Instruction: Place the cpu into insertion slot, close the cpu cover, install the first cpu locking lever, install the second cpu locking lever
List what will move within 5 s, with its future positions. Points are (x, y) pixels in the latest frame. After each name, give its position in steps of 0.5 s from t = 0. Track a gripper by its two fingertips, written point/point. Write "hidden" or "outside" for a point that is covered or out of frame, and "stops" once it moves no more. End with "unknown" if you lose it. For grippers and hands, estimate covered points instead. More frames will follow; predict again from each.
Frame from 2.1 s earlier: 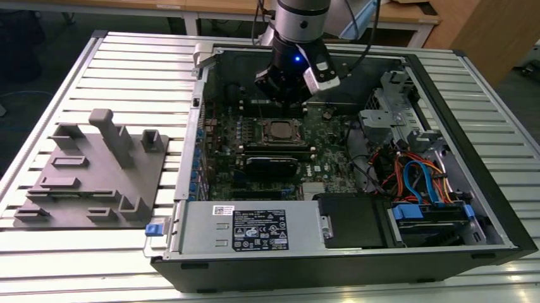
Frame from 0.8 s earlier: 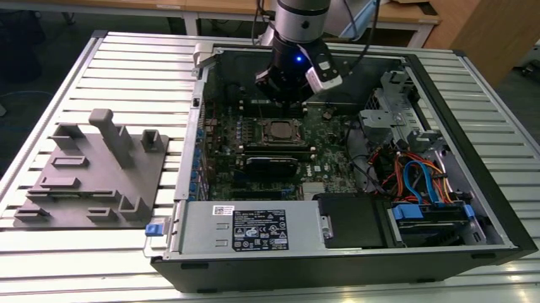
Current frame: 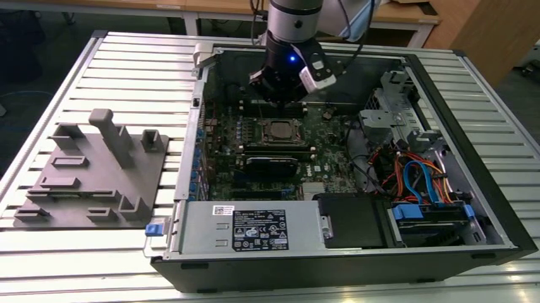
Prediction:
gripper: (278, 119)/(278, 119) (271, 119)/(271, 119) (264, 119)/(264, 119) (258, 119)/(258, 119) (255, 118)/(255, 118) (255, 117)/(255, 117) (254, 115)/(254, 115) (253, 112)/(253, 112) (252, 110)/(252, 110) stops

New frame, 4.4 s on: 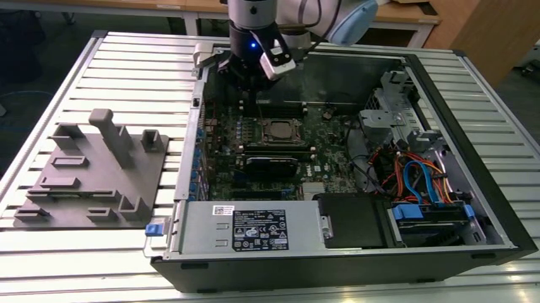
metal CPU locking lever: (260, 110) (260, 110) (260, 110) (260, 110) (260, 110) (261, 110) (261, 110) (262, 109) (266, 110) (270, 111) (273, 111)

